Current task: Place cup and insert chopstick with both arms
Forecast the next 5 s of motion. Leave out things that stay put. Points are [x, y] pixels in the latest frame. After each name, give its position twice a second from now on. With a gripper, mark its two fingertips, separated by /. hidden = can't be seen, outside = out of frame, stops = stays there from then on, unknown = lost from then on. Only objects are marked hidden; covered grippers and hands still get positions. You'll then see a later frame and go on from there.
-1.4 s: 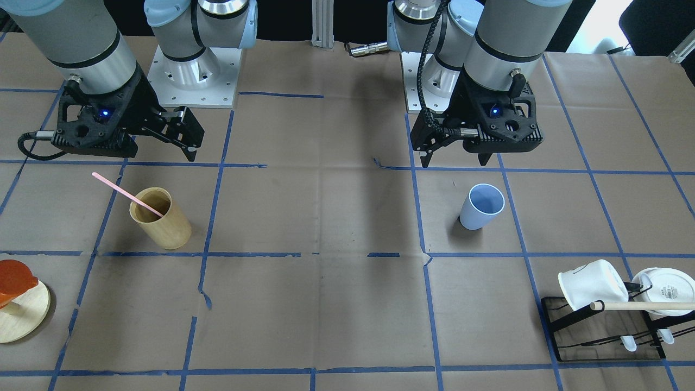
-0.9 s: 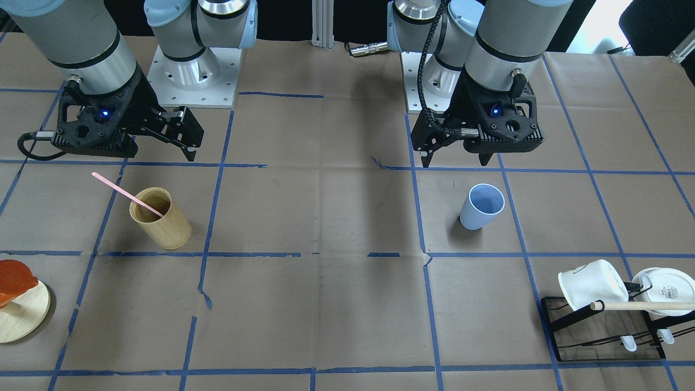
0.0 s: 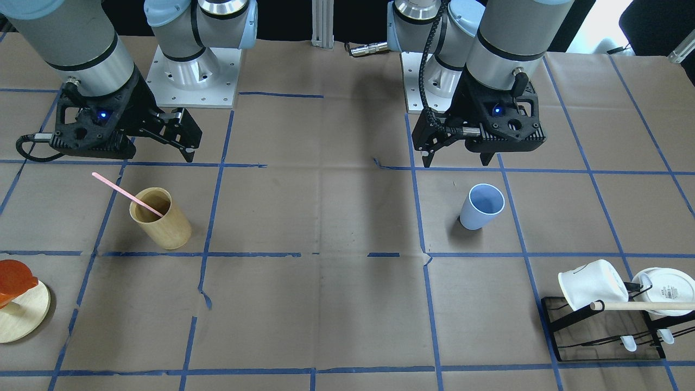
robot's right gripper: [191, 156]/[137, 152] [189, 156]/[136, 152] [187, 156]/[132, 159] [177, 152]/[123, 166] [146, 151]/[94, 175] [119, 161]/[71, 189] [121, 164]/[75, 193] [130, 168]/[90, 197] [129, 175]/[89, 203] [119, 184]/[99, 198] [108, 187]/[102, 191]

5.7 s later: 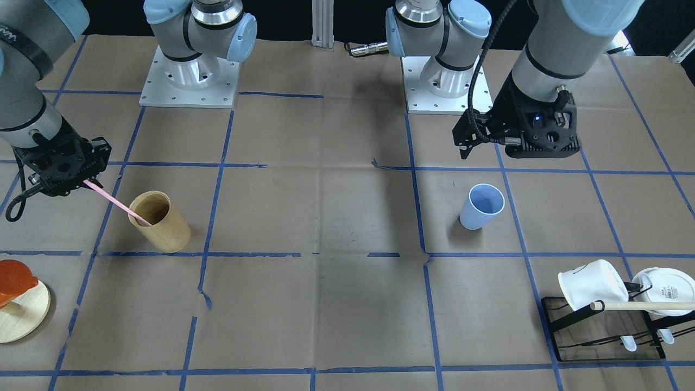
light blue cup: [481, 206] [481, 206] [480, 207] [476, 210] [470, 214] [463, 219] [399, 233] [362, 239] [336, 241] [322, 242] [322, 241]
pink chopstick: [114, 201] [104, 193] [91, 177] [83, 166] [81, 164] [78, 161] [77, 162] [79, 164] [81, 165] [86, 167] [92, 170]
robot's left gripper: [502, 159]/[458, 159] [490, 184]/[452, 183] [483, 197]/[445, 196] [477, 197]/[443, 196] [463, 199]/[458, 199] [454, 208]/[452, 208] [391, 221]/[389, 221] [324, 233]/[321, 233] [310, 236]/[307, 236] [320, 224]/[292, 225] [368, 180]/[321, 180]
robot's right gripper: [96, 182]/[93, 183] [82, 169]/[80, 171] [67, 151]/[64, 152] [45, 129]/[42, 130] [44, 124]/[41, 126] [46, 127]/[43, 129] [45, 130]/[42, 132] [46, 132]/[43, 134] [49, 134]/[46, 136] [43, 137]/[40, 138] [54, 137]/[51, 139]

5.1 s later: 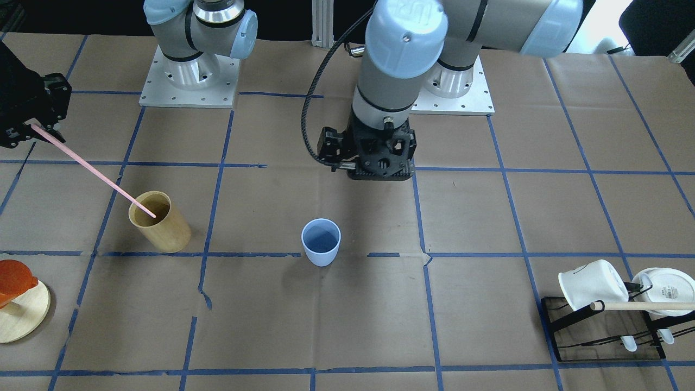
pink chopstick: [93, 171] [127, 170] [171, 172] [217, 174] [263, 176] [284, 188] [297, 203] [303, 211] [307, 218] stops
robot's left gripper: [384, 168]/[336, 168] [453, 143]/[403, 141] [467, 145]/[416, 144] [472, 153]/[421, 149] stops
robot's right gripper: [62, 137]/[59, 139] [119, 133]/[116, 134] [201, 125]/[198, 126] [244, 128]/[241, 129] [253, 146]/[251, 147] [262, 163]/[260, 164] [277, 171]/[274, 172] [288, 175]/[279, 179] [306, 173]/[265, 192] [259, 177]/[205, 190] [202, 145]/[145, 148]

